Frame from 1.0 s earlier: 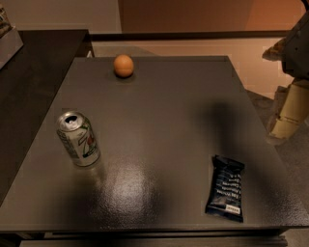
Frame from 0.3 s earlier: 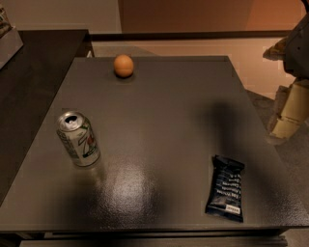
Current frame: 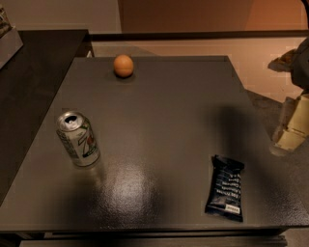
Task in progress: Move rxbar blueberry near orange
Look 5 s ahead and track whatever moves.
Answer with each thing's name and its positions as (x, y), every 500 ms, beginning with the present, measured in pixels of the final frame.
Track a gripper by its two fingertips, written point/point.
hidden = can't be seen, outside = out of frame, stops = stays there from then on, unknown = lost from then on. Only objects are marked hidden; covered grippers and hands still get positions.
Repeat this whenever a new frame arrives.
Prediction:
dark blue RXBAR blueberry bar: (226, 188) (226, 188) (226, 188) (226, 188) (226, 188) (226, 188) (226, 188) (225, 187) (225, 181) (227, 174) (226, 156)
robot gripper: (268, 66)/(275, 153) (267, 90)/(274, 181) (259, 112)/(267, 205) (246, 125)/(254, 219) (239, 133)/(247, 229) (233, 142)/(240, 233) (226, 152)/(233, 228) (222, 161)/(226, 213) (223, 158)/(225, 199) (224, 150)/(225, 173) (224, 132)/(225, 148)

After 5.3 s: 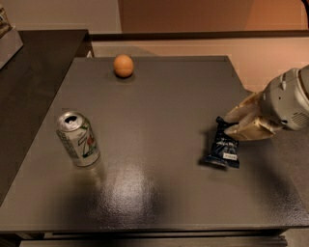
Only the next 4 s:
dark blue RXBAR blueberry bar: (226, 143) (214, 121) (197, 99) (179, 89) (164, 84) (156, 80) (151, 77) stops
robot gripper: (224, 119)/(225, 132) (212, 98)/(213, 109) (196, 80)/(197, 88) (179, 72)/(179, 79) (164, 68)/(163, 74) (156, 65)/(155, 69) (152, 62)/(151, 66) (150, 61)/(147, 67) (153, 60)/(141, 77)

